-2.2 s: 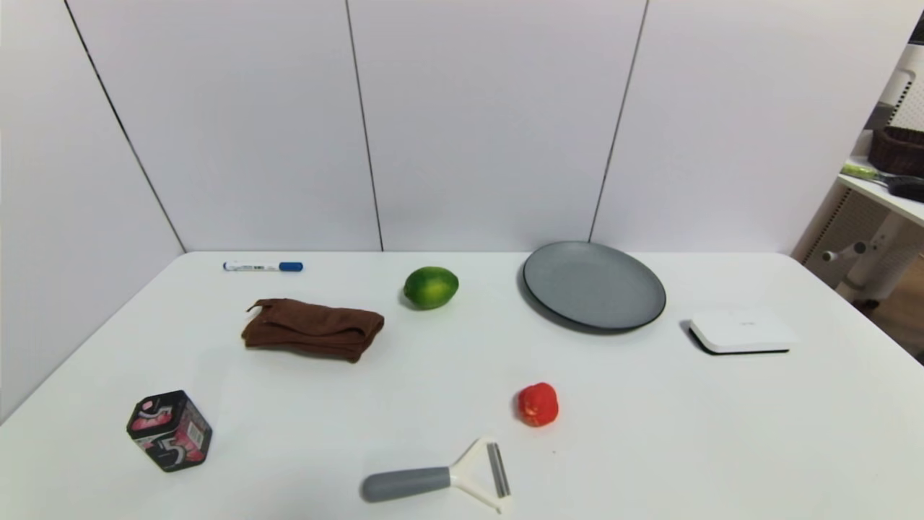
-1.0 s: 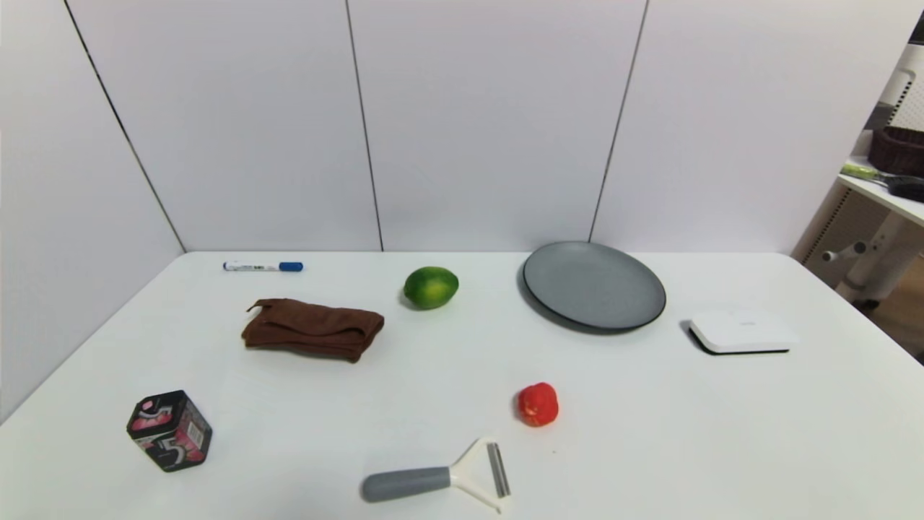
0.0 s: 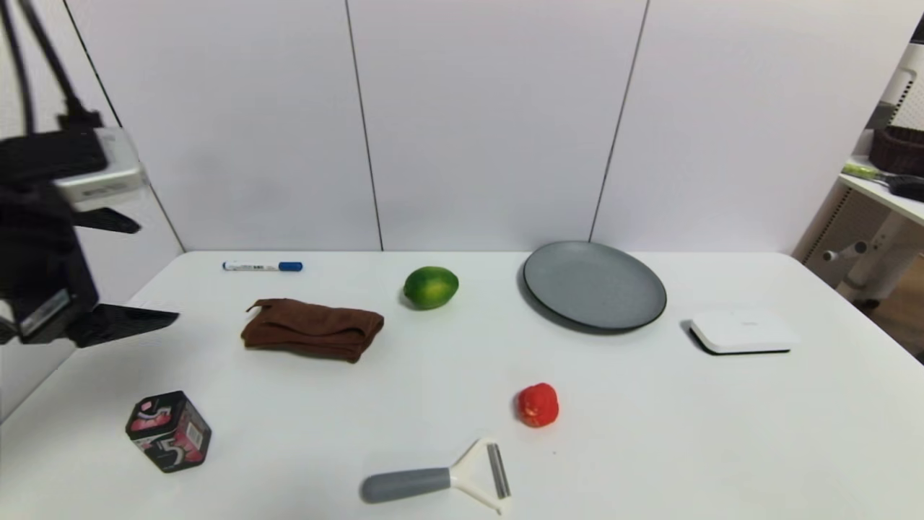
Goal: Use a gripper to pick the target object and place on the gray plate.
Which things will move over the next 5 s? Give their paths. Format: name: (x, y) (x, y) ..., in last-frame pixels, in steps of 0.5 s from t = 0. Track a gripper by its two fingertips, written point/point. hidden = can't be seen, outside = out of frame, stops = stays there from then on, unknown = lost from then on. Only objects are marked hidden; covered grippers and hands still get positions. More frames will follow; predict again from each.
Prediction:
brown folded cloth: (312, 328) (312, 328) (312, 328) (312, 328) (312, 328) (313, 329) (316, 330) (325, 309) (352, 263) (467, 199) (550, 208)
robot's left gripper: (127, 218)/(166, 300) (313, 270)/(313, 337) (342, 292)/(341, 352) (344, 295)/(345, 350) (347, 304)/(348, 358) (348, 303)/(349, 357) (350, 315)/(350, 341) (349, 320)/(350, 327) (374, 243)/(376, 252) (490, 175)/(493, 186) (594, 191)/(596, 201)

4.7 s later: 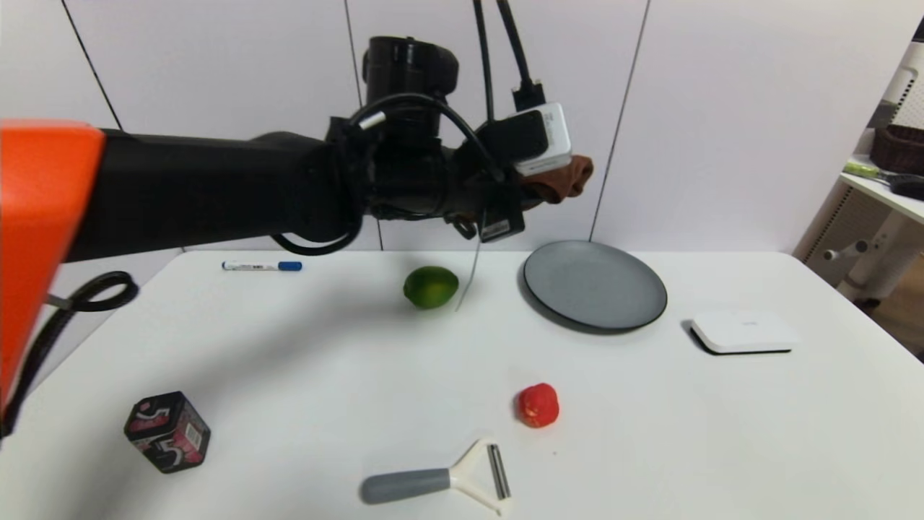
brown folded cloth: (518, 189) (578, 225) (610, 250) (612, 259) (609, 261) (608, 265) (595, 268) (592, 273) (593, 280) stops
robot's left gripper: (545, 169)/(547, 180) (627, 213)/(630, 222) (638, 245)/(642, 253) (635, 247)/(639, 256) (631, 243)/(644, 271) (619, 231)/(643, 280) (590, 222)/(617, 275) (576, 227)/(606, 282) (575, 188)/(610, 246) (516, 141)/(557, 209) (280, 122)/(344, 201)

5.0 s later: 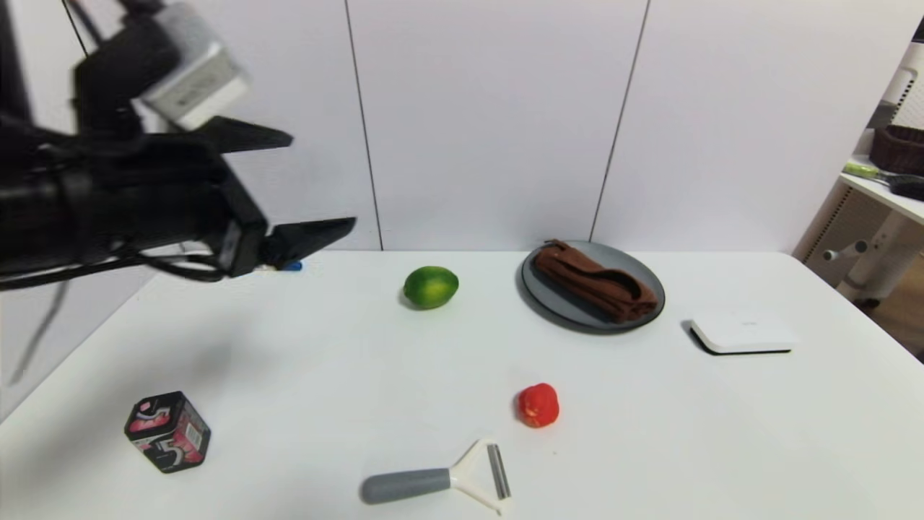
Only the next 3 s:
robot's left gripper: (280, 122)/(344, 201) (9, 240)/(108, 317) outside/(6, 450) outside outside stops

